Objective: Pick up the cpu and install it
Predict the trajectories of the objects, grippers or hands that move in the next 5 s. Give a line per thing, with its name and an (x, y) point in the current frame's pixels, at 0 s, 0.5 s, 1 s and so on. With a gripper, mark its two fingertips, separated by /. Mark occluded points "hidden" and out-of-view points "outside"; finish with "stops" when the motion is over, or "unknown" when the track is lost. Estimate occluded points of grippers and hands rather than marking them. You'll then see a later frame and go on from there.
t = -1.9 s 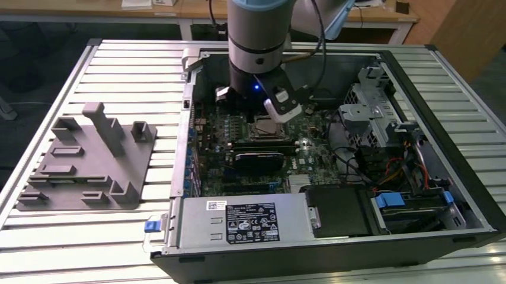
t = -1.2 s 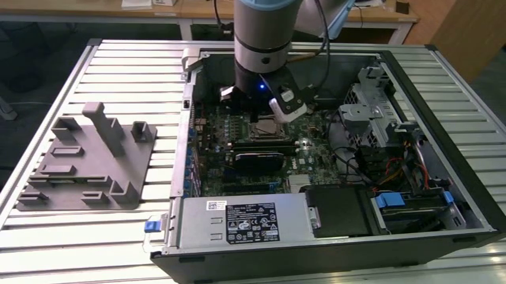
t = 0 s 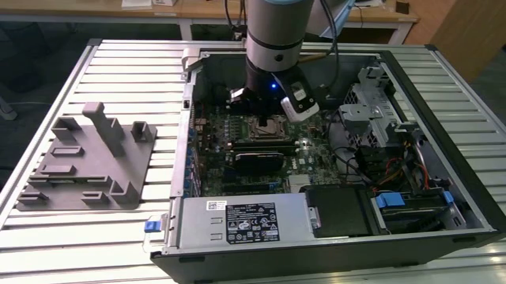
gripper: (262, 123)/(261, 123) (262, 124)/(262, 124) (262, 126)/(262, 126) (262, 129)/(262, 129) (260, 131)/(260, 131) (257, 133)/(256, 133) (256, 137)/(256, 137) stops

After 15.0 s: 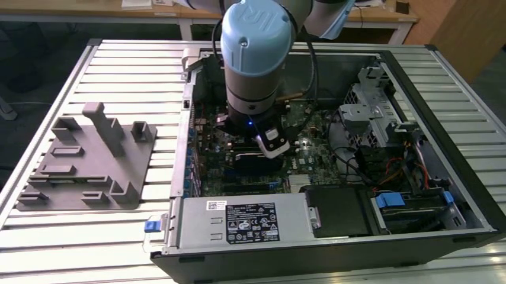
gripper: (248, 138)/(247, 138) (247, 138)/(247, 138) (247, 138)/(247, 138) (246, 138)/(246, 138) (246, 138)/(246, 138) (246, 138)/(245, 138) (245, 138)/(245, 138) (245, 138)/(245, 138) (245, 136)/(245, 136) (245, 133)/(245, 133) (246, 128)/(245, 128)

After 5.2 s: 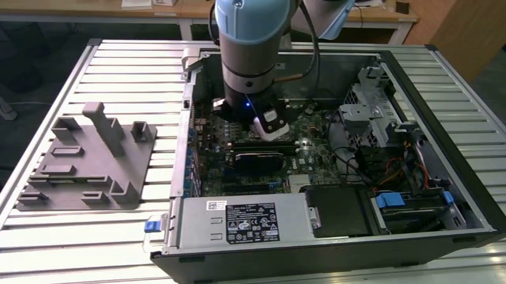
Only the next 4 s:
gripper: (246, 127)/(245, 127) (246, 129)/(246, 129) (247, 128)/(247, 128) (251, 127)/(251, 127) (255, 127)/(255, 127) (259, 126)/(259, 126) (263, 123)/(263, 123) (268, 122)/(268, 122) (269, 122)/(269, 122)

